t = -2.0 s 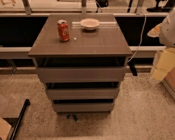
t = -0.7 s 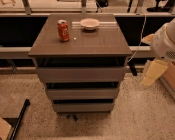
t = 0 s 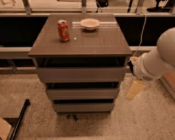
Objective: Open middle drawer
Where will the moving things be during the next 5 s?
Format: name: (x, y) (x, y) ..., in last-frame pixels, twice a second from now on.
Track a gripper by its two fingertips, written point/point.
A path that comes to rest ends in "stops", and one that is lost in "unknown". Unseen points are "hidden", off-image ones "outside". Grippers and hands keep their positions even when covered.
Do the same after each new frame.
robot gripper: (130, 59)/(128, 99) (130, 57)/(127, 97) (126, 61)/(121, 99) (122, 69)/(113, 103) (119, 74)/(109, 104) (117, 78)/(106, 105) (113, 80)/(102, 106) (111, 82)/(100, 106) (109, 84)/(98, 106) (108, 85)/(98, 105) (108, 85)/(97, 103)

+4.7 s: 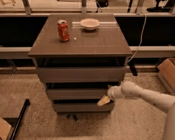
robot gripper: (108, 85)/(97, 105) (108, 85)/(97, 102) (107, 86)/(98, 99) (107, 86)/(100, 96) (107, 86)/(101, 95) (107, 86)/(101, 95) (107, 86)/(100, 97) (107, 86)/(97, 101) (107, 86)/(96, 105) (106, 87)/(96, 102) (105, 87)/(97, 98)

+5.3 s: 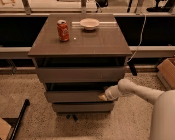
gray drawer: (82, 93) (82, 94) (82, 94) (82, 95) (82, 95) (83, 95) (82, 96) (82, 97) (82, 98) stops
robot gripper: (104, 88)/(99, 96) (103, 89)/(99, 96) (102, 90)/(98, 96) (100, 92)/(97, 99) (102, 92)/(97, 108) (103, 93)/(99, 112) (103, 94)/(99, 107) (102, 96)/(100, 105) (102, 97)/(99, 108) (102, 98)/(99, 112) (104, 100)/(101, 120)

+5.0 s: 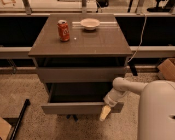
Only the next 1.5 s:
gray drawer: (83, 99) (82, 101) (82, 103) (82, 105)
robot gripper: (104, 100)/(101, 120) (103, 103)/(102, 121) (104, 107)/(103, 121) (105, 111)/(105, 121)

